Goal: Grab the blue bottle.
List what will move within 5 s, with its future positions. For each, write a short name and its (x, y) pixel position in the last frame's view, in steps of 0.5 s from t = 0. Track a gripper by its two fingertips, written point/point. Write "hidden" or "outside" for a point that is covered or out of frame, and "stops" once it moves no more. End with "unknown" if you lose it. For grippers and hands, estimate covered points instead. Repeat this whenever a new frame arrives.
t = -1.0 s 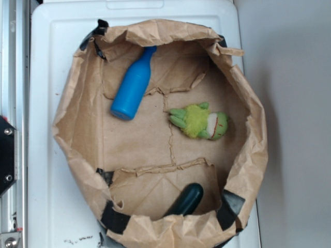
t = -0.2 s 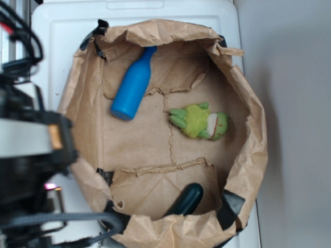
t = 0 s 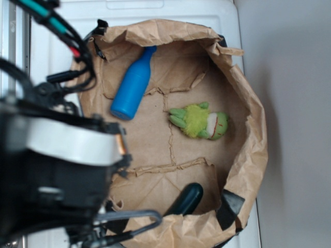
black robot gripper: (90, 209)/(78, 160) (81, 158)/(58, 119) (79, 136)/(53, 101) (111, 137)/(82, 103) (143, 137)/(112, 105) (165, 137)/(133, 105) (181, 135)/(147, 104) (191, 133)/(156, 103) (175, 130)/(146, 101) (168, 119)/(139, 90) (161, 110)/(129, 81)

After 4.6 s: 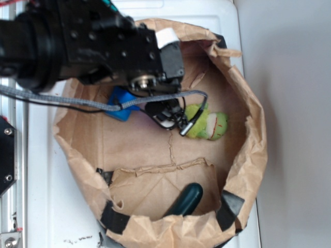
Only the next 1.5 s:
blue plastic bottle: (133, 86) (132, 85) (135, 86) (145, 91)
black robot gripper: (167, 117)/(137, 88) (159, 108)/(127, 79) (156, 104)/(123, 77) (160, 110)/(131, 84)

